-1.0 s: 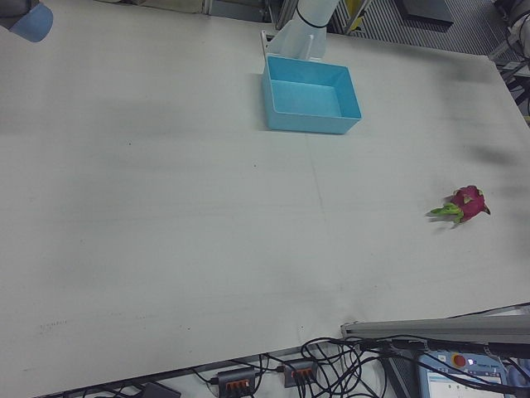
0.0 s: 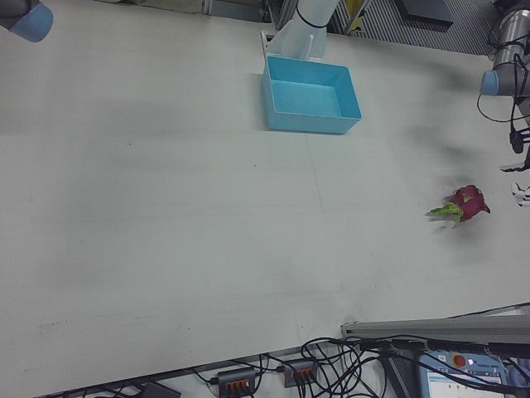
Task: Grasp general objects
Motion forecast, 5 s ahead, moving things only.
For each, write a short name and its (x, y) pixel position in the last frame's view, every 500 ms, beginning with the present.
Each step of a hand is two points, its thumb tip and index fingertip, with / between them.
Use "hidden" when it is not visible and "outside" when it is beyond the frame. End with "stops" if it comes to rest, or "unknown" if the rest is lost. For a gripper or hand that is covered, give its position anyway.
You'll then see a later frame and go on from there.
pink dragon fruit: (465, 205) (465, 205) (465, 205) (465, 205) (463, 205) (461, 205) (458, 206) (458, 202) (457, 198) (427, 160) (395, 121)
robot hand: (501, 169)/(513, 184) (480, 179)/(483, 216) (483, 177)/(485, 209) (485, 175)/(487, 202) (478, 177)/(479, 203) (469, 180)/(469, 205) (460, 183)/(458, 208) (459, 182)/(456, 202) (460, 180)/(455, 195) (436, 145)/(423, 160) (410, 107)/(389, 124)

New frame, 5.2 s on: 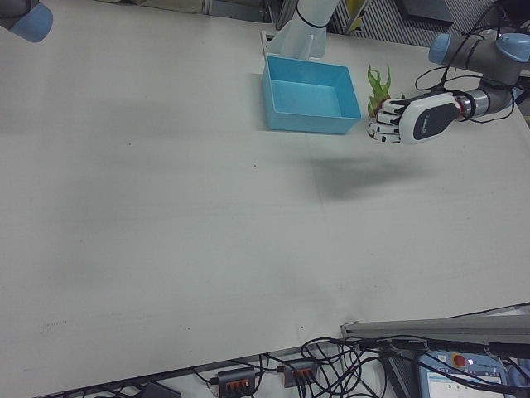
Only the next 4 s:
pink dragon fruit: (384, 107) (361, 86) (338, 62) (316, 52) (299, 83) (292, 95) stops
robot hand: (402, 95)/(378, 111) (377, 69)/(350, 81) (348, 36)/(321, 37) (326, 12)/(298, 7) (327, 14)/(297, 18) (359, 50)/(333, 60) (407, 106)/(389, 121) (456, 162)/(445, 182) (488, 187)/(499, 206)

